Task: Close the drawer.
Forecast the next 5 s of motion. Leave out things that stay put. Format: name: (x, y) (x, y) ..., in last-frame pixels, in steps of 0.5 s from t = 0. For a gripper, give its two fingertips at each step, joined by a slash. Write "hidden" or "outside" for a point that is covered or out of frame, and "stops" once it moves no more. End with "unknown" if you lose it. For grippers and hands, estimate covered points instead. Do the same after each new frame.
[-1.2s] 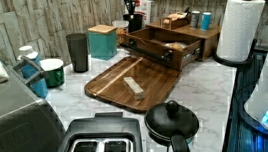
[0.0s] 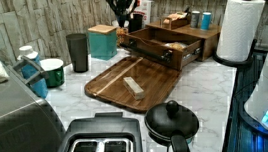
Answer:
wooden drawer with black handle: (162, 46) (162, 46) (163, 46) (164, 45) (169, 43) (174, 40) (180, 38) stops
black robot gripper: (120, 27)/(123, 27) (125, 46)/(128, 46) (130, 51)/(133, 51) (135, 56)/(138, 56) (143, 54)/(146, 54) (152, 50)/(154, 50) (160, 46)/(162, 46) stops

